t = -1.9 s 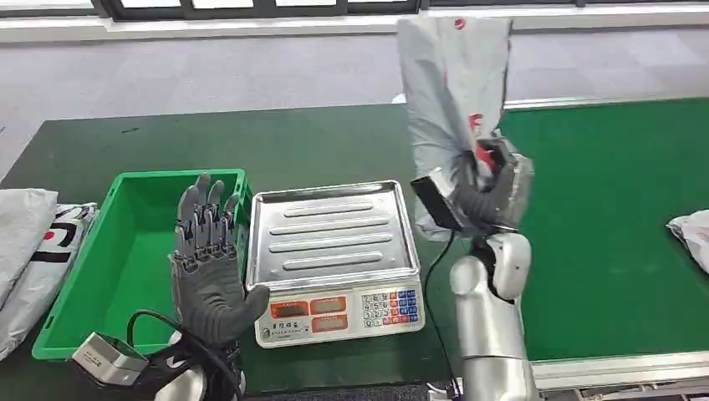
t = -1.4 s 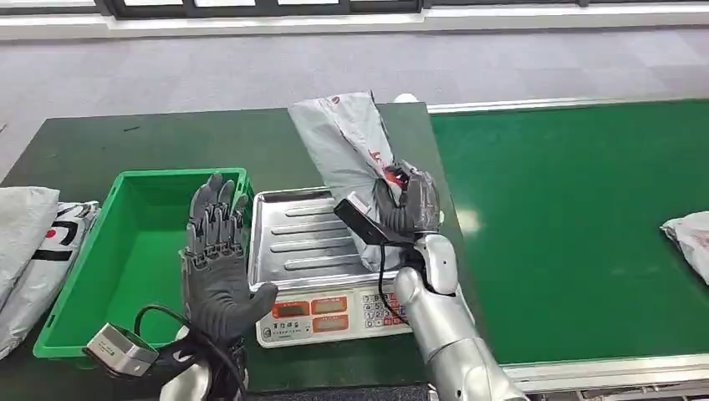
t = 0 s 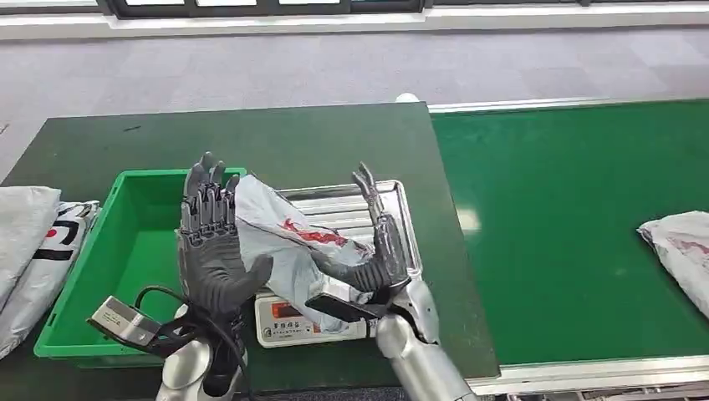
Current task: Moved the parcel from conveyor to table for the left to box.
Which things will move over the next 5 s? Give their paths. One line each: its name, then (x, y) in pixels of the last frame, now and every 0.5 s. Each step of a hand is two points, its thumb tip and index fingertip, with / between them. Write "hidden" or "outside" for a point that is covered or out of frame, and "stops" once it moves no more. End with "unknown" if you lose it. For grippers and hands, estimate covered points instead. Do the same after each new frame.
grey parcel with red print: (288, 248) (284, 249) (283, 246) (279, 240) (256, 226) (204, 205) (111, 197) (109, 229) (186, 244) (191, 250) (192, 250)
crumpled grey parcel with dark red print: (684, 255) (681, 266) (679, 275) (675, 280) (671, 283) (667, 286) (664, 289) (658, 291) (650, 296) (644, 300) (636, 301)
left robot hand: (266, 257)/(235, 176) (291, 233)/(222, 181) (311, 260)/(278, 203) (309, 252)/(292, 217) (286, 233)/(273, 216) (240, 212)/(221, 194) (156, 188)/(127, 173) (157, 215)/(135, 196) (173, 215)/(97, 170) (106, 204)/(0, 215) (33, 203)/(0, 249)
right robot hand: (311, 254)/(356, 174) (536, 236)/(707, 183) (639, 309)/(707, 280) (656, 318)/(707, 288) (650, 312)/(707, 277) (641, 308)/(707, 273) (620, 307)/(707, 266) (593, 297)/(707, 250) (554, 265)/(707, 222) (485, 228)/(577, 174) (546, 235)/(636, 203)

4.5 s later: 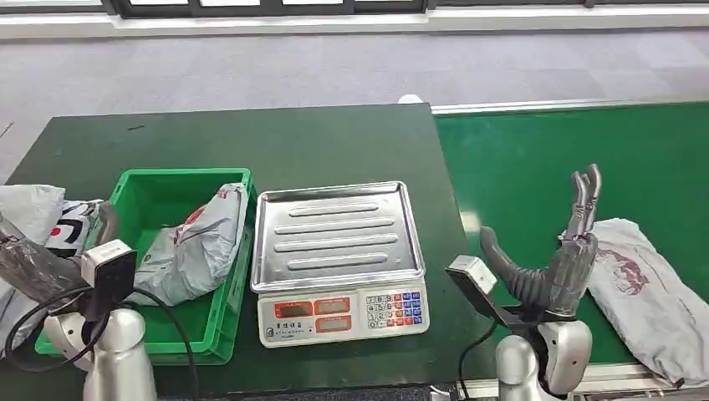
crumpled grey parcel with dark red print: (644, 300) (636, 301) (627, 301) (618, 301) (611, 301) (607, 302) (598, 279) (536, 168) (454, 164) (420, 185) (386, 207)
large white parcel with black logo: hidden hidden hidden hidden (703, 206) (701, 211) (698, 216) (695, 222) (690, 229) (687, 235) (684, 240)
left robot hand: (106, 204)/(0, 215) (33, 203)/(0, 249) (101, 213)/(0, 222) (152, 212)/(15, 190) (167, 216)/(39, 187) (174, 219)/(54, 187) (176, 220)/(59, 188) (183, 223)/(72, 189) (193, 223)/(85, 188) (197, 224)/(93, 188) (202, 225)/(101, 188)
right robot hand: (485, 228)/(577, 174) (546, 235)/(636, 203) (568, 264)/(659, 244) (579, 293)/(658, 276) (586, 310)/(651, 301) (592, 316)/(629, 312) (583, 297)/(612, 287) (537, 197)/(565, 181) (468, 191)/(486, 173) (431, 206)/(453, 174) (394, 222)/(420, 176)

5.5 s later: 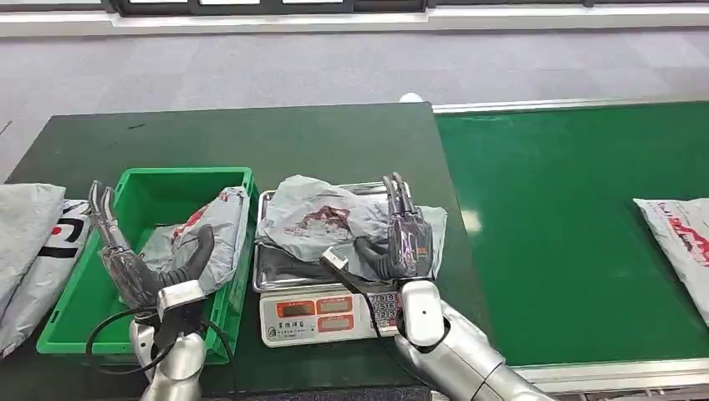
crumpled grey parcel with dark red print: (352, 228) (354, 228) (354, 228) (354, 228) (355, 228) (355, 229) (356, 229) (357, 232) (334, 210) (184, 136) (58, 152)
large white parcel with black logo: (681, 246) (678, 253) (676, 259) (670, 265) (665, 270) (661, 272) (657, 274) (651, 275) (646, 275) (643, 276) (637, 277)
left robot hand: (206, 226)/(109, 188) (207, 226)/(110, 187) (229, 216)/(121, 175) (318, 225)/(240, 163) (388, 233)/(340, 160) (386, 238)/(361, 188) (384, 244)/(382, 217) (369, 238)/(372, 228) (298, 207)/(300, 191) (99, 189)/(103, 167) (1, 220)/(0, 200)
right robot hand: (358, 238)/(387, 177) (362, 230)/(394, 166) (350, 271)/(390, 253) (413, 244)/(561, 219) (463, 222)/(699, 193) (465, 224)/(702, 197) (466, 226)/(706, 201) (468, 225)/(707, 205) (473, 223)/(707, 211) (487, 227)/(707, 229) (501, 241)/(707, 252)

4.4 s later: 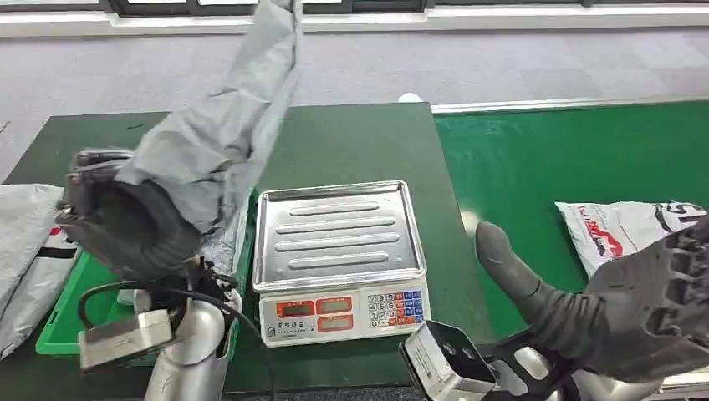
crumpled grey parcel with dark red print: (216, 133) (58, 150) (68, 173) (100, 230) (126, 250) (136, 255) (145, 260) (153, 264) stops
large white parcel with black logo: (644, 276) (638, 277) (634, 277) (628, 278) (621, 278) (615, 279) (608, 280) (601, 280) (593, 281) (585, 281) (576, 281)
left robot hand: (124, 181)/(128, 160) (0, 222)/(0, 199) (11, 220)/(4, 209) (58, 233)/(28, 229) (95, 227)/(55, 222) (80, 230)/(35, 238) (65, 234)/(16, 253) (57, 236)/(0, 263) (75, 232)/(0, 252) (82, 230)/(0, 247) (83, 230)/(0, 247)
right robot hand: (484, 224)/(707, 224) (500, 240)/(707, 249) (508, 245)/(707, 263) (525, 245)/(707, 269) (541, 235)/(705, 258) (545, 236)/(683, 248) (548, 236)/(662, 238) (547, 244)/(638, 235) (529, 276)/(604, 261) (526, 299)/(587, 279) (526, 299)/(583, 280)

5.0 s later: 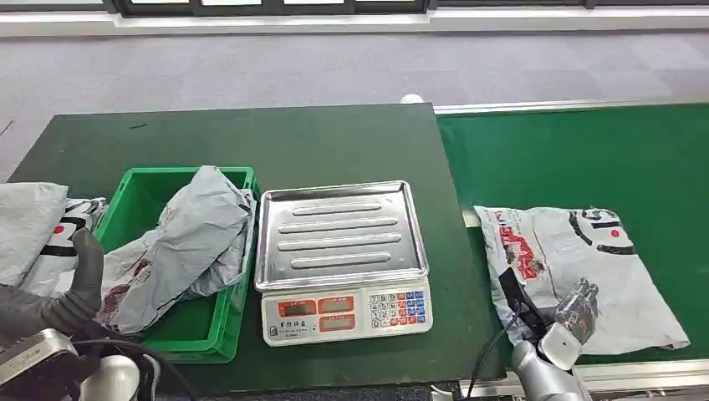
large white parcel with black logo: (576, 281) (566, 273) (557, 264) (547, 255) (546, 237) (544, 219) (525, 208) (434, 225) (370, 239) (352, 246) (353, 248)
left robot hand: (83, 230)/(0, 247) (83, 232)/(0, 248) (83, 234)/(0, 250) (83, 236)/(0, 251) (81, 236)/(0, 251) (80, 236)/(0, 251) (79, 236)/(0, 251) (84, 235)/(0, 248) (88, 235)/(0, 245) (95, 235)/(0, 241) (109, 233)/(0, 234)
right robot hand: (526, 299)/(583, 280) (529, 283)/(571, 267) (532, 267)/(559, 254) (535, 250)/(547, 241) (552, 235)/(565, 227) (569, 219)/(584, 212) (562, 207)/(576, 201) (461, 213)/(464, 206) (390, 224)/(385, 216) (371, 239)/(372, 225) (379, 235)/(424, 193)

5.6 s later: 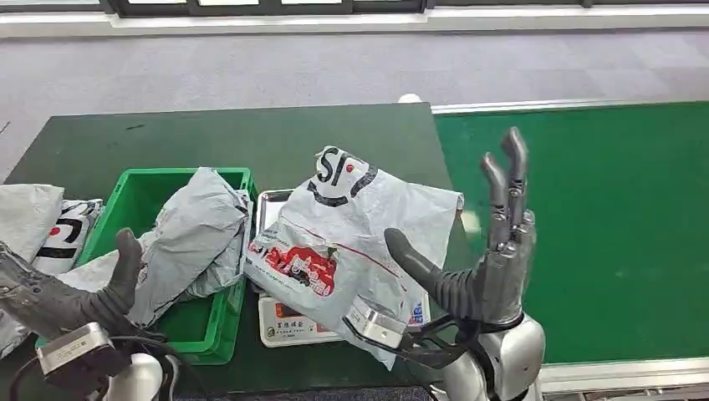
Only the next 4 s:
large white parcel with black logo: (354, 249) (354, 249) (354, 249) (354, 249) (354, 249) (354, 250) (353, 250) (325, 211) (201, 180)
left robot hand: (125, 229)/(0, 225) (214, 227)/(99, 197) (336, 256)/(282, 193) (351, 263)/(319, 191) (348, 270)/(341, 205) (348, 257)/(338, 233) (346, 251)/(338, 238) (261, 199)/(251, 188) (83, 211)/(86, 190)
right robot hand: (390, 230)/(487, 155) (420, 234)/(578, 172) (423, 245)/(586, 197) (428, 237)/(602, 187) (431, 226)/(611, 170) (426, 222)/(592, 160) (427, 219)/(592, 155) (430, 217)/(597, 151) (431, 218)/(604, 154)

